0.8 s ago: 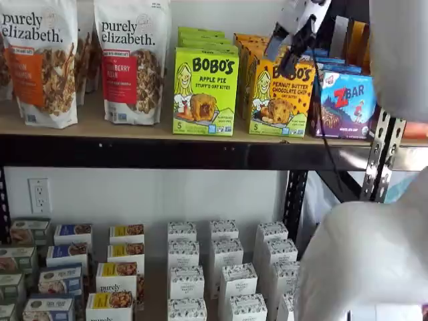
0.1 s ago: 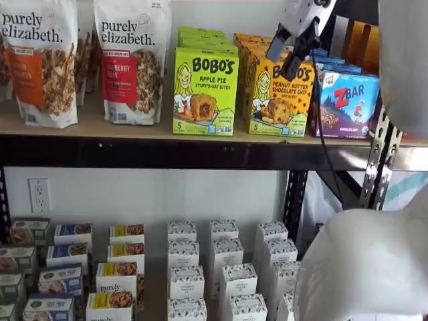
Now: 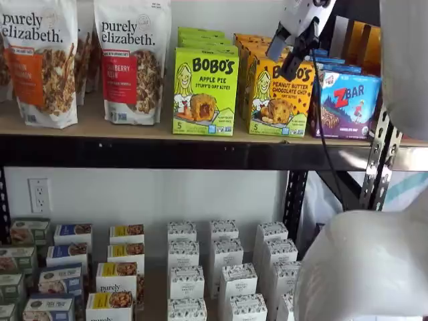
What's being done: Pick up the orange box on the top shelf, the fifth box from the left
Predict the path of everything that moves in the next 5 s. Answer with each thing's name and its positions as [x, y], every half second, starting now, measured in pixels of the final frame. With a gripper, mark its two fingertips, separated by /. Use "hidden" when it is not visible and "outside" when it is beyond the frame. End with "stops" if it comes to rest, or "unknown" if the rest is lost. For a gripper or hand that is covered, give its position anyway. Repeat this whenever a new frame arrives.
robot gripper: [286, 78]/[272, 60] [288, 76]/[278, 49] [292, 73]/[281, 45] [296, 70]/[283, 46] [300, 67]/[286, 46] [304, 65]/[289, 48] [307, 68]/[291, 55] [305, 73]/[289, 60] [304, 74]/[288, 60] [307, 67]/[290, 54] [307, 68]/[291, 55]

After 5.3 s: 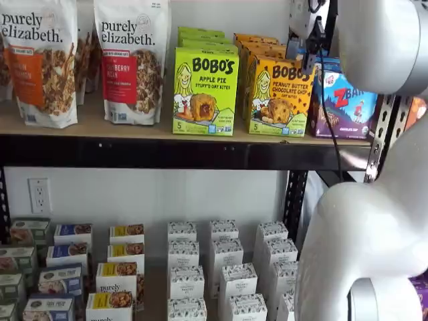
orange Bobo's peanut butter chocolate chip box: [280, 96] [280, 96] [280, 96] [280, 96] [280, 96] [280, 96] [280, 96] [281, 96] [281, 91] [280, 83] [285, 76]
robot gripper: [306, 74]/[290, 60] [304, 80]/[289, 66] [303, 86]/[289, 71] [301, 88]/[290, 74] [300, 89]/[291, 77] [299, 88]/[292, 78] [298, 87]/[293, 79] [299, 87]/[293, 79] [300, 82]/[294, 74] [301, 74]/[295, 66] [307, 67]/[301, 59]

